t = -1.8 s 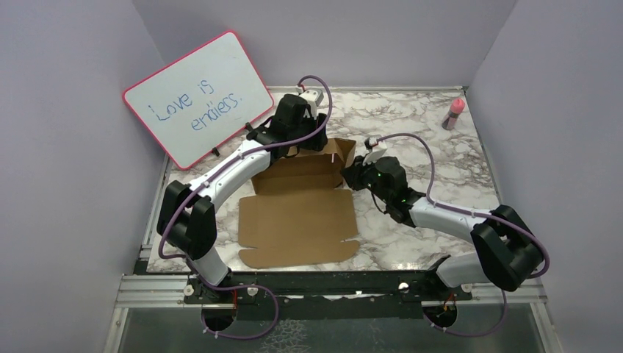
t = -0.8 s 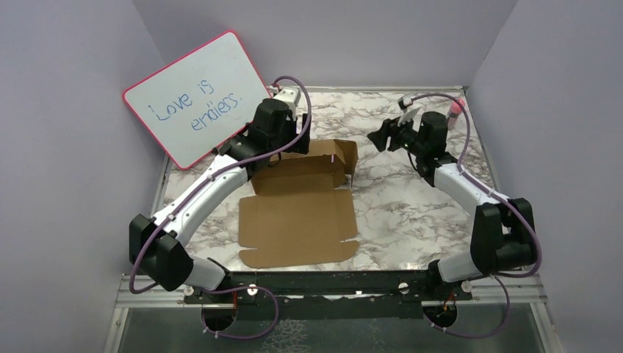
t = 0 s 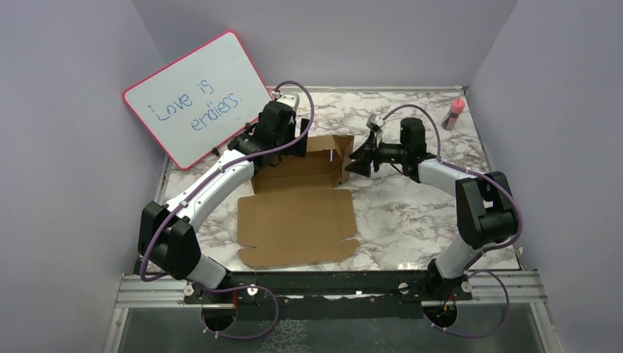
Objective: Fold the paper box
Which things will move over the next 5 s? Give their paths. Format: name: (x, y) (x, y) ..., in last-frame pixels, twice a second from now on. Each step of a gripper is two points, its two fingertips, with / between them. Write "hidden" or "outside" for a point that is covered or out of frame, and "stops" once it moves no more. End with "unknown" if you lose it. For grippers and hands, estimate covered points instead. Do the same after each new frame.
robot's right gripper: (345, 168)/(349, 157) (340, 172)/(344, 162) (344, 164)/(353, 152) (353, 158)/(353, 158) (344, 165)/(345, 165) (330, 176)/(335, 173) (329, 179)/(337, 170) (347, 143)/(361, 134) (369, 121)/(386, 115) (351, 150)/(364, 136) (343, 166)/(348, 152)

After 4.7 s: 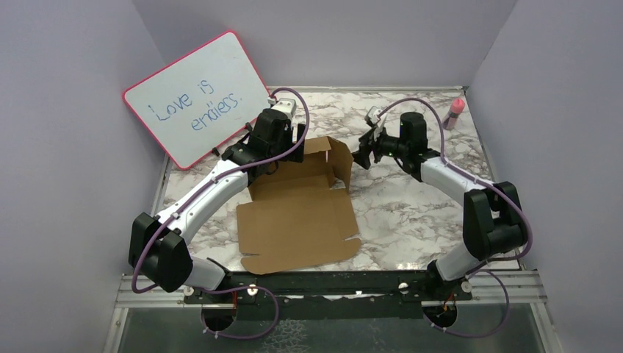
brown cardboard box: (297, 204) (296, 205) (295, 205) (299, 203) (303, 203) (304, 203) (306, 204) (313, 205) (324, 203) stops
robot's left gripper: (278, 145)/(302, 149) (278, 145)/(303, 150) (279, 145)/(303, 150) (283, 146)/(307, 151) (289, 144)/(313, 150) (290, 127)/(314, 132) (304, 135)/(323, 138) (309, 142)/(327, 143) (312, 144)/(328, 145) (312, 146)/(328, 146) (309, 149)/(327, 148)
robot's right gripper: (348, 157)/(357, 141) (342, 166)/(345, 152) (329, 168)/(332, 154) (324, 162)/(328, 152) (323, 158)/(327, 151) (321, 158)/(326, 151) (322, 155)/(325, 151) (324, 151)/(327, 148) (326, 147)/(329, 146) (328, 145)/(330, 144) (324, 147)/(329, 144)

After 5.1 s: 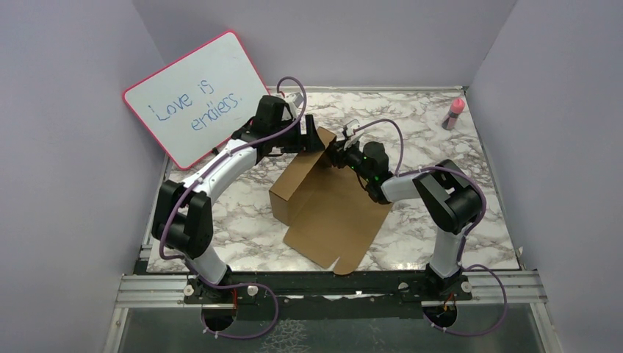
brown cardboard box: (327, 201) (327, 201) (327, 201) (328, 200) (330, 199) (327, 193) (314, 176) (304, 167) (300, 167) (299, 167) (307, 173)
robot's left gripper: (305, 147)/(324, 147) (282, 131)/(305, 133) (296, 137)/(321, 147) (297, 156)/(319, 169) (285, 168)/(301, 179) (278, 165)/(282, 167) (252, 168)/(256, 168) (266, 182)/(273, 181) (262, 181)/(272, 178) (268, 170)/(273, 169) (271, 150)/(271, 150)
robot's right gripper: (323, 147)/(329, 143) (326, 153)/(338, 145) (343, 155)/(364, 149) (360, 170)/(383, 167) (363, 168)/(386, 166) (368, 165)/(392, 162) (370, 140)/(397, 129) (356, 138)/(383, 130) (344, 137)/(370, 129) (344, 137)/(369, 129) (348, 129)/(375, 119)

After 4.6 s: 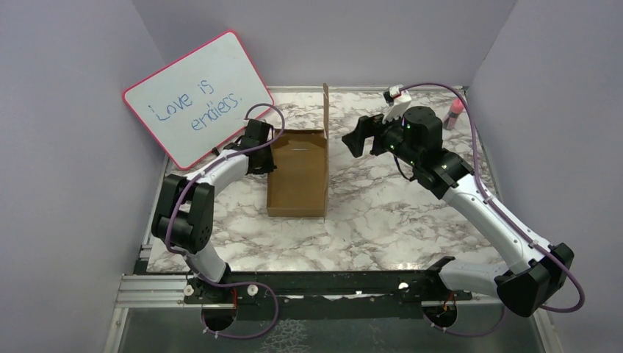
brown cardboard box: (299, 167) (311, 175) (318, 184) (320, 198) (322, 200) (322, 200) (322, 200) (322, 200) (322, 200) (321, 200) (310, 197)
robot's left gripper: (269, 169)/(270, 169) (272, 144)/(272, 144) (280, 131)/(280, 131) (299, 148)/(299, 148) (308, 148)/(313, 162) (297, 110)/(323, 132) (298, 113)/(323, 125) (313, 126)/(333, 136) (319, 133)/(335, 141) stops
robot's right gripper: (344, 137)/(370, 128) (353, 123)/(381, 113) (372, 114)/(400, 110) (352, 140)/(371, 132) (358, 149)/(371, 138) (361, 152)/(371, 140) (360, 145)/(370, 133) (356, 145)/(362, 132) (350, 148)/(353, 133) (356, 145)/(356, 144) (356, 152)/(356, 152)

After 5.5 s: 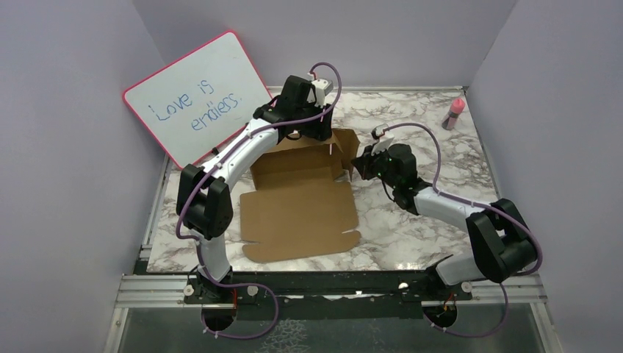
brown cardboard box: (301, 196) (292, 199) (294, 205) (294, 208) (291, 206) (290, 208) (291, 213) (294, 216) stops
robot's left gripper: (317, 129)/(330, 135) (317, 135)/(327, 138) (296, 131)/(315, 136) (270, 127)/(297, 138) (269, 138)/(293, 154) (273, 148)/(292, 160) (276, 150)/(292, 159) (277, 152)/(293, 161) (275, 151)/(295, 161) (260, 142)/(287, 153) (257, 168)/(283, 176)
robot's right gripper: (352, 160)/(352, 160) (339, 168)/(339, 168) (335, 165)/(335, 165) (328, 150)/(328, 150) (320, 150)/(320, 150) (317, 151)/(317, 151) (320, 157)/(320, 157) (313, 174)/(314, 174) (320, 172)/(327, 166) (331, 131)/(339, 122) (314, 149)/(318, 137)

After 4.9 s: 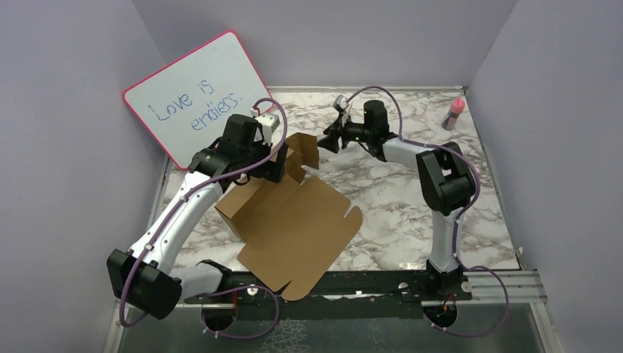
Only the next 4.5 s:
robot's left gripper: (256, 162)/(283, 171) (261, 168)/(284, 176) (269, 167)/(287, 175) (272, 167)/(289, 175) (270, 166)/(287, 174) (272, 167)/(289, 175) (271, 166)/(288, 174) (270, 163)/(288, 171) (277, 160)/(294, 167) (281, 156)/(299, 163)
robot's right gripper: (317, 144)/(322, 133) (310, 161)/(309, 148) (308, 163)/(307, 149) (303, 162)/(300, 152) (305, 173)/(303, 166) (299, 176)/(298, 168) (292, 174)/(292, 168) (288, 169)/(288, 165) (292, 167)/(293, 164) (293, 165)/(296, 160)

